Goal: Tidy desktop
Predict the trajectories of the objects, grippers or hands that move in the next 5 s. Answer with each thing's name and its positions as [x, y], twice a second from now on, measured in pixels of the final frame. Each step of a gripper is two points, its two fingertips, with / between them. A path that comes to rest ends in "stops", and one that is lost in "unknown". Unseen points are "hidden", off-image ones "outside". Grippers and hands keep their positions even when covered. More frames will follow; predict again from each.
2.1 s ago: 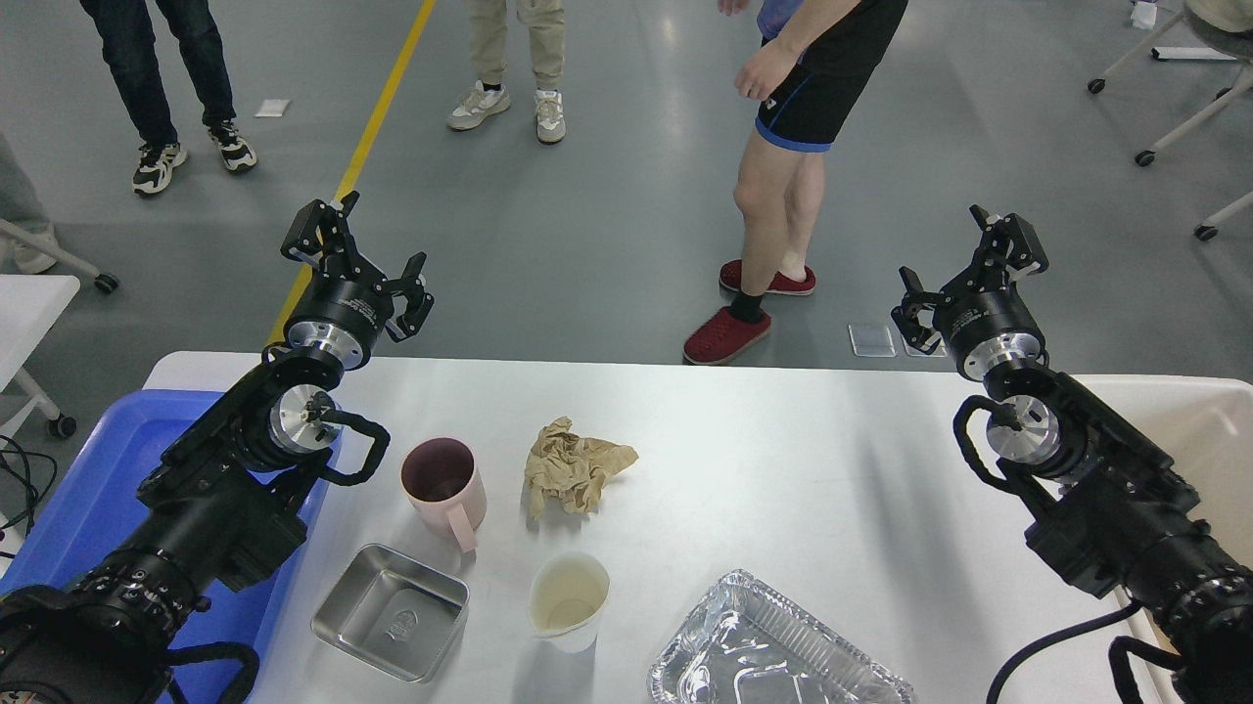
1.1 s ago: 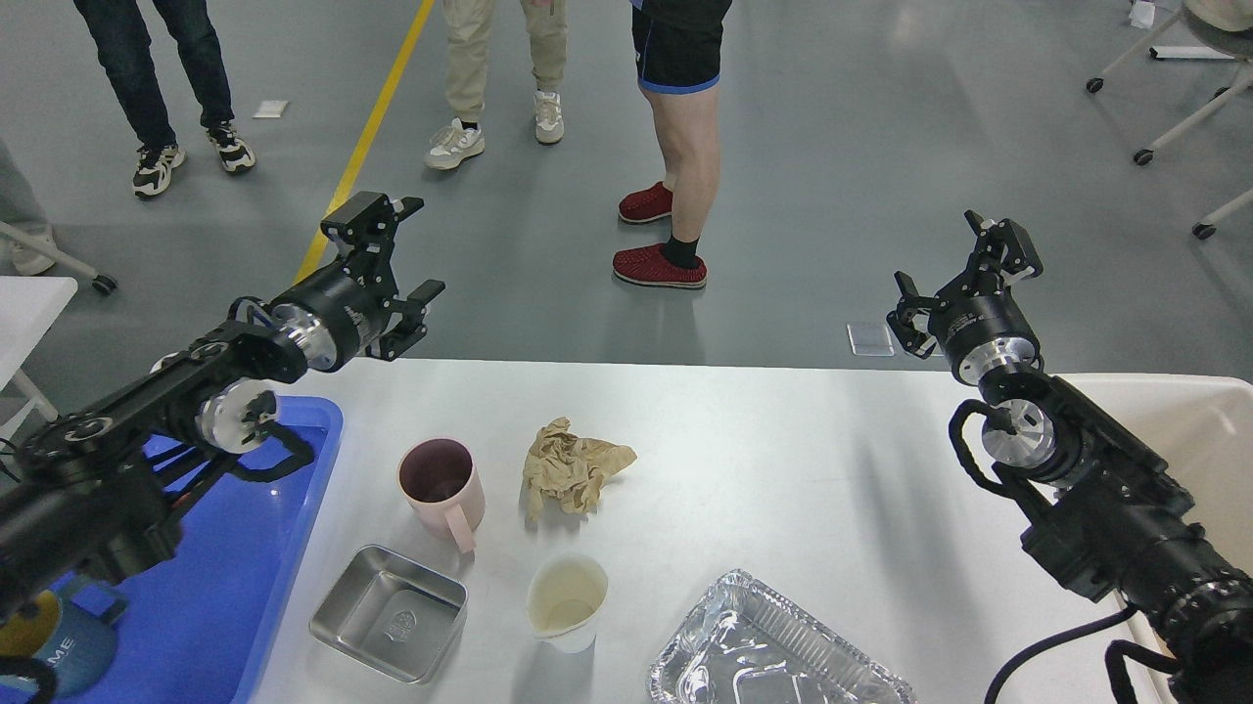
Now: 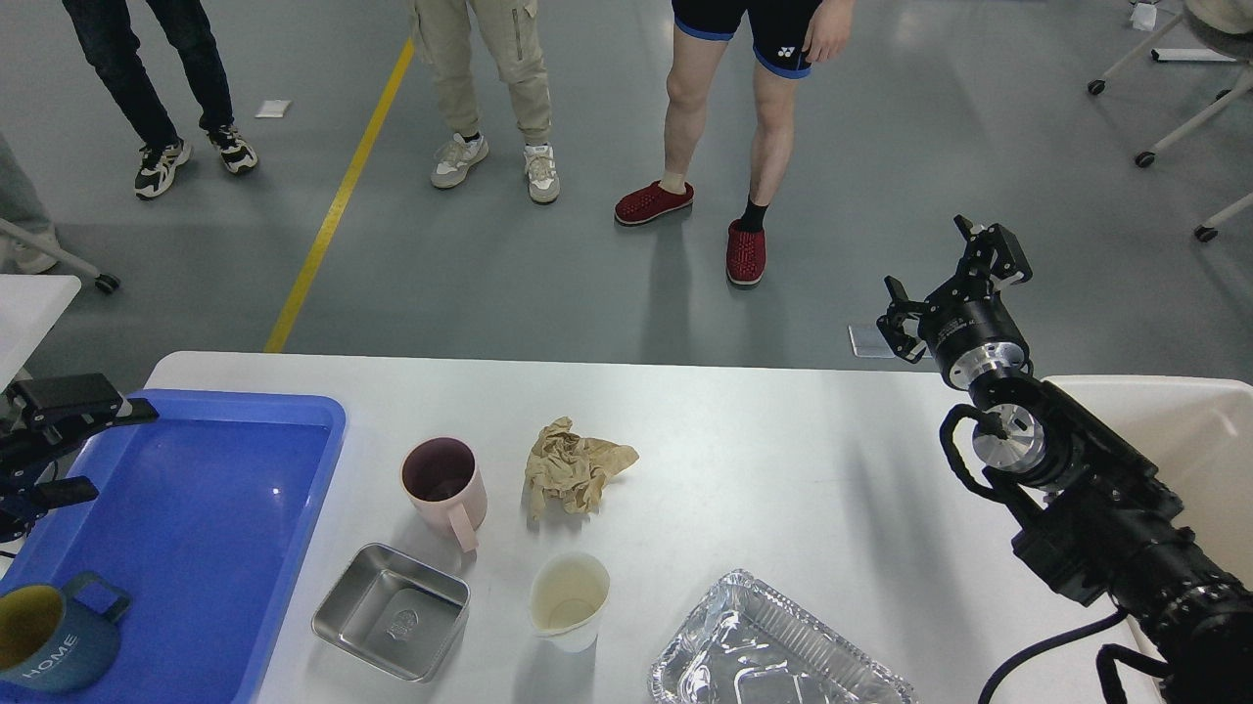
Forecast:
pink mug: [444, 489] [444, 489] [444, 489] [444, 489] [444, 489] [459, 486] [481, 478] [463, 473] [410, 434] [265, 401] [214, 469]
robot's left gripper: [155, 415]/[97, 486] [291, 441]/[228, 491] [384, 432]/[330, 477] [403, 440]/[350, 484] [434, 465]/[392, 498] [457, 466]/[431, 488] [452, 500]/[452, 500] [431, 499]/[431, 499] [353, 444]/[353, 444] [217, 397]/[217, 397] [174, 512]/[174, 512]

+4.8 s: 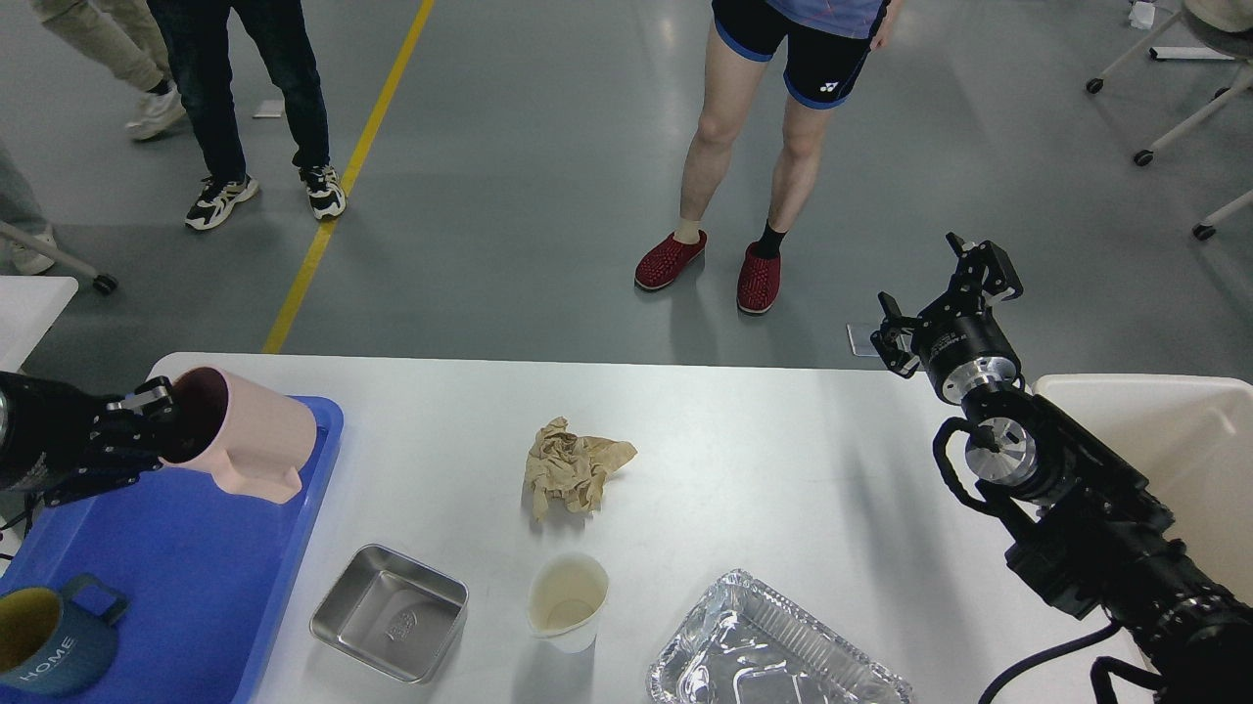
pink mug: [239, 430] [164, 546] [160, 596] [167, 604] [167, 603] [173, 596] stops
robot's left gripper: [202, 460]/[202, 460] [116, 585]/[116, 585] [120, 634]/[116, 638] [149, 608]/[101, 656] [159, 557]/[91, 630] [195, 506]/[130, 576] [149, 467]/[76, 537] [79, 371]/[2, 441] [62, 329]/outside [314, 466]/[248, 521] [358, 543]/[288, 583]

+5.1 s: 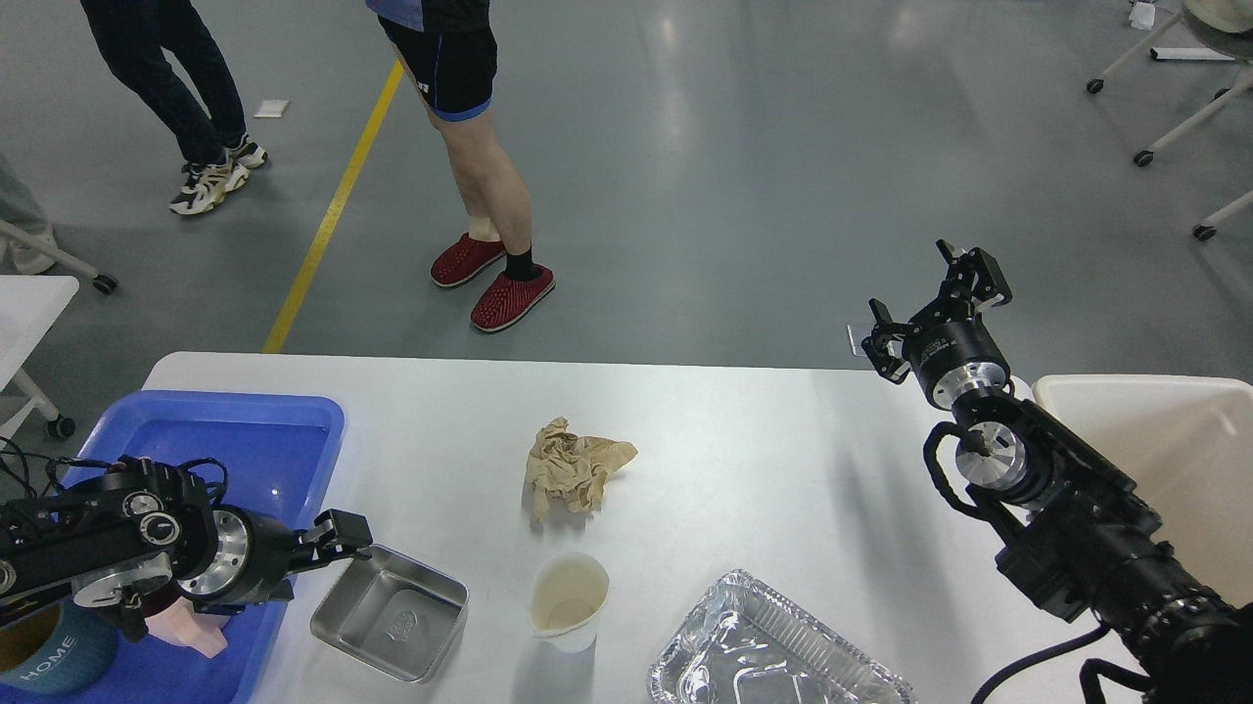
small steel tray: [390, 612] [390, 612] [393, 612] [389, 595] [380, 542] [307, 408] [141, 330] [146, 380] [150, 429] [168, 469] [183, 479]
robot's left gripper: [360, 556]/[289, 592] [367, 571]/[302, 601] [374, 592]/[336, 609] [336, 610]/[326, 614] [338, 572]/[338, 572] [251, 437]/[251, 437] [13, 363]/[12, 363] outside [86, 504]/[83, 506] [127, 525]/[120, 531] [145, 491]/[102, 541]

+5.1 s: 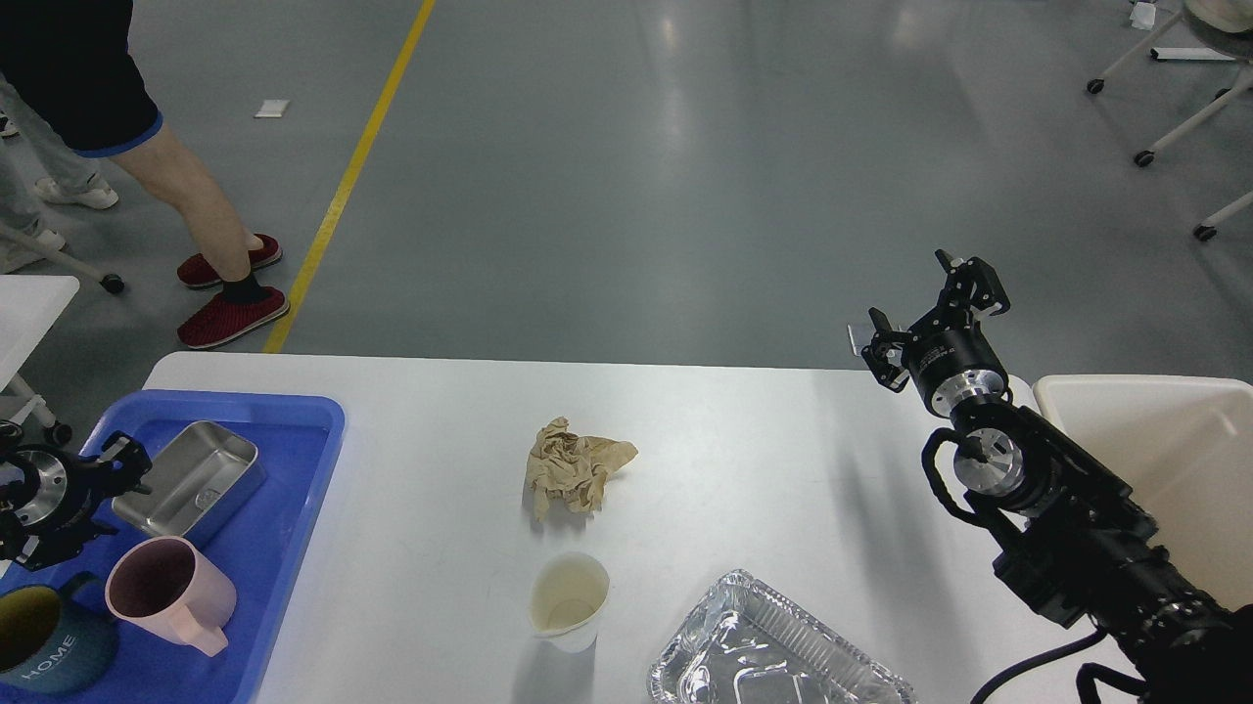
robot's left gripper: [143, 478]/[93, 538] [191, 382]/[140, 443] [277, 311]/[221, 368] [320, 254]/[273, 313] [361, 259]/[328, 323] [429, 245]/[411, 317] [431, 231]/[450, 308] [370, 235]/[415, 303] [339, 257]/[392, 319] [343, 263]/[395, 325] [337, 246]/[392, 306]

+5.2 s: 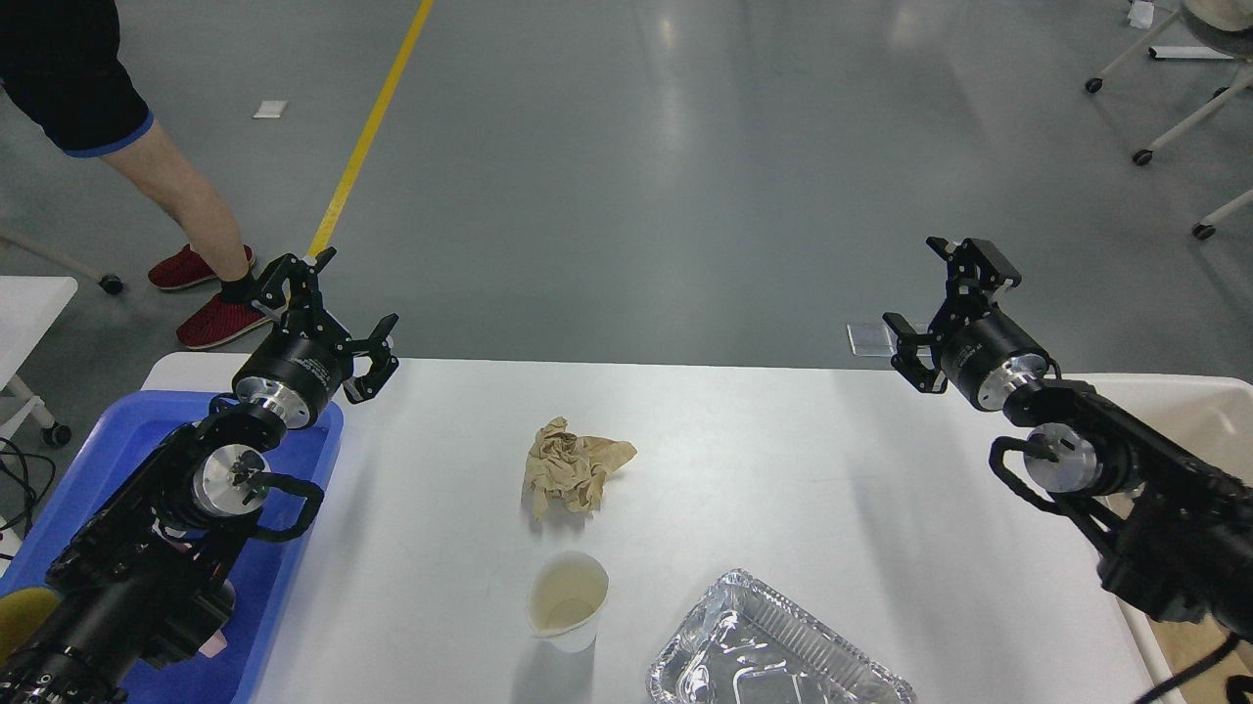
aluminium foil tray: [777, 675] [777, 675] [777, 675] [777, 675] [777, 675] [777, 675] [772, 668] [774, 632] [813, 516] [751, 460] [716, 437]
robot's left gripper: [336, 253]/[392, 313] [342, 268]/[396, 327] [343, 276]/[397, 334] [351, 289]/[402, 347] [355, 292]/[406, 349] [355, 298]/[406, 355] [354, 300]/[405, 357] [353, 299]/[404, 357] [352, 302]/[402, 359] [347, 309]/[397, 366] [381, 331]/[424, 391]
robot's right gripper: [930, 232]/[888, 299] [901, 391]/[920, 465] [973, 482]/[1011, 560] [903, 697]/outside outside outside outside [839, 695]/[839, 695] [891, 532]/[891, 532] [819, 485]/[819, 485] [788, 481]/[788, 481]

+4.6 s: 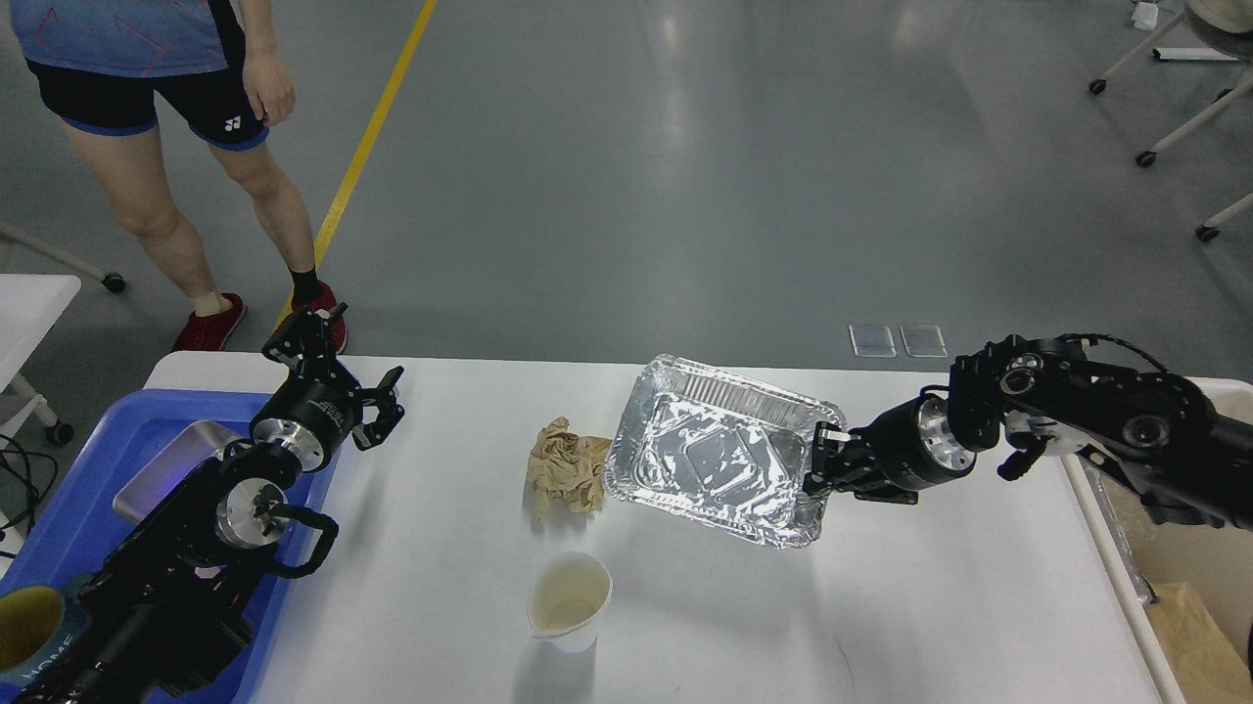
aluminium foil tray: [724, 452] [713, 431] [702, 411] [692, 421] [693, 422] [696, 429] [699, 433] [702, 436] stops
robot's left gripper: [347, 311]/[397, 368] [385, 333]/[426, 393] [406, 337]/[443, 400] [418, 341]/[455, 403] [424, 332]/[462, 394] [412, 319]/[443, 387] [355, 420]/[338, 495] [270, 405]/[233, 479] [212, 419]/[163, 491] stops
robot's right gripper: [792, 483]/[792, 483] [801, 468]/[801, 468] [793, 432]/[793, 432] [777, 440]/[777, 440] [779, 442]/[779, 442] [780, 449]/[780, 449] [784, 452]/[784, 452] [788, 454]/[788, 454] [787, 458]/[787, 458] stops

